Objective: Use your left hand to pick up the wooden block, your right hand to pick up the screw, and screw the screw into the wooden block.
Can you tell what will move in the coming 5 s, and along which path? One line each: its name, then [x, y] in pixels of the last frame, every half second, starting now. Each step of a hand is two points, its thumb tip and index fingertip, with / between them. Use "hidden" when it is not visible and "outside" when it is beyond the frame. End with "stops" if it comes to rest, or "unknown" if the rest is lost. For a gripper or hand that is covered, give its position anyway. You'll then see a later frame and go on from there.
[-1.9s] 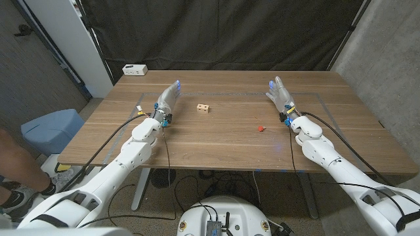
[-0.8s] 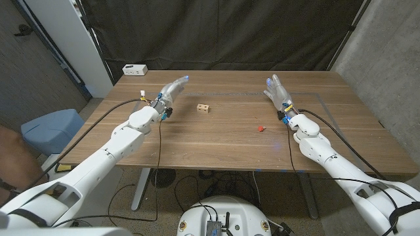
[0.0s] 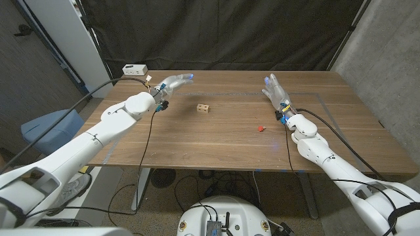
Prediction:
left robot hand: [192, 82]/[192, 75] [194, 84]/[194, 76] [196, 88]/[198, 78] [198, 93]/[201, 81] [199, 98]/[204, 84] [199, 101]/[206, 87] [199, 103]/[206, 90] [200, 104]/[206, 92] [200, 106]/[207, 94] [201, 108]/[207, 97] [201, 110]/[207, 100]

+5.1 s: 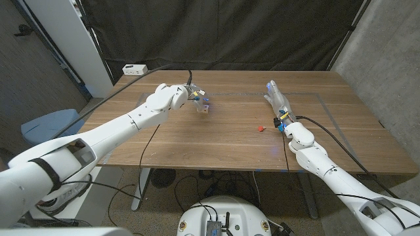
wooden block with holes: [203, 108] [203, 108] [203, 108] [203, 108] [203, 108] [203, 108] [203, 108] [203, 109] [204, 107] [206, 102] [210, 97]
left robot hand: [201, 110]/[207, 100] [201, 111]/[207, 102] [202, 111]/[207, 103] [202, 112]/[208, 103] [202, 112]/[208, 104] [202, 112]/[207, 104] [202, 111]/[207, 104] [202, 111]/[207, 105] [202, 109]/[207, 103] [204, 106]/[208, 99] [208, 101]/[211, 94]

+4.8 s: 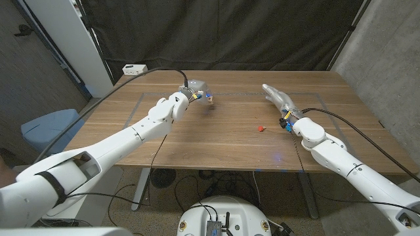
wooden block with holes: [208, 99] [212, 95] [216, 91] [221, 88] [224, 86] [226, 86] [228, 85] [230, 87] [231, 88] [233, 88] [235, 89]
left robot hand: [206, 103]/[209, 96] [211, 99]/[213, 92] [215, 96]/[217, 88] [220, 93]/[221, 86] [223, 91]/[224, 85] [226, 91]/[225, 84] [228, 90]/[227, 83] [230, 92]/[228, 85] [231, 92]/[230, 86] stops
right robot hand: [266, 97]/[263, 85] [268, 96]/[262, 87] [262, 94]/[264, 87] [262, 97]/[264, 90] [262, 103]/[264, 93] [264, 107]/[265, 96] [266, 111]/[265, 99] [267, 115]/[264, 102] [268, 119]/[263, 105] [268, 121]/[262, 107] [268, 124]/[260, 109]

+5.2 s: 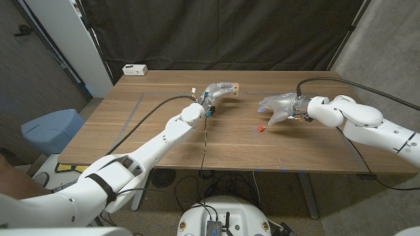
right robot hand: [268, 125]/[259, 111] [268, 127]/[257, 114] [269, 130]/[257, 117] [269, 133]/[257, 119] [268, 134]/[256, 122] [267, 134]/[256, 123] [266, 134]/[256, 123] [265, 134]/[255, 124] [265, 134]/[256, 124] stops

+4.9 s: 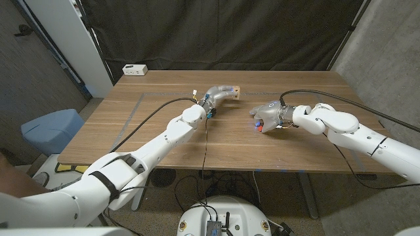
red-headed screw: [261, 128] [261, 128] [261, 128] [261, 128] [261, 128] [262, 127] [262, 127] [262, 125] [264, 122] [264, 119] [264, 115]
left robot hand: [235, 94]/[234, 88] [235, 94]/[234, 88] [236, 94]/[234, 88] [236, 94]/[235, 88] [237, 94]/[235, 89] [237, 95]/[236, 89] [237, 95]/[236, 90] [238, 96]/[236, 90] [240, 96]/[238, 91] [241, 97]/[239, 91] [243, 97]/[241, 92]
right robot hand: [262, 132]/[257, 125] [262, 131]/[257, 125] [262, 131]/[258, 125] [262, 132]/[258, 125] [263, 132]/[259, 125] [263, 131]/[259, 124] [263, 130]/[260, 123] [264, 130]/[261, 122] [264, 127]/[262, 119] [264, 124]/[262, 115] [264, 120]/[263, 112]

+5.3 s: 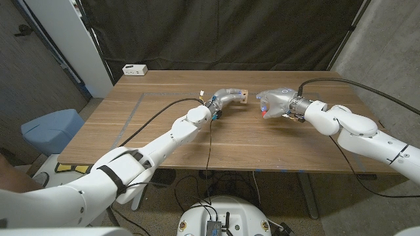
wooden block with holes: [244, 96] [246, 97] [248, 96] [251, 95] [253, 95] [254, 93] [255, 92] [257, 92] [259, 92] [262, 93] [264, 94]
red-headed screw: [264, 113] [264, 108] [264, 103] [263, 97] [264, 92] [265, 86] [267, 82] [269, 78] [270, 74] [270, 72] [270, 70]
left robot hand: [244, 97]/[241, 92] [246, 98]/[244, 92] [248, 98]/[246, 92] [251, 97]/[248, 91] [253, 96]/[250, 90] [254, 94]/[251, 88] [255, 94]/[253, 88] [257, 94]/[255, 87] [259, 94]/[257, 87] [262, 95]/[259, 88] [264, 96]/[262, 89]
right robot hand: [264, 118]/[263, 109] [263, 113]/[264, 104] [262, 108]/[264, 99] [261, 102]/[264, 94] [261, 96]/[265, 89] [263, 90]/[268, 84] [265, 86]/[270, 80] [266, 81]/[272, 76] [268, 77]/[274, 73] [268, 74]/[273, 71] [268, 72]/[273, 69]

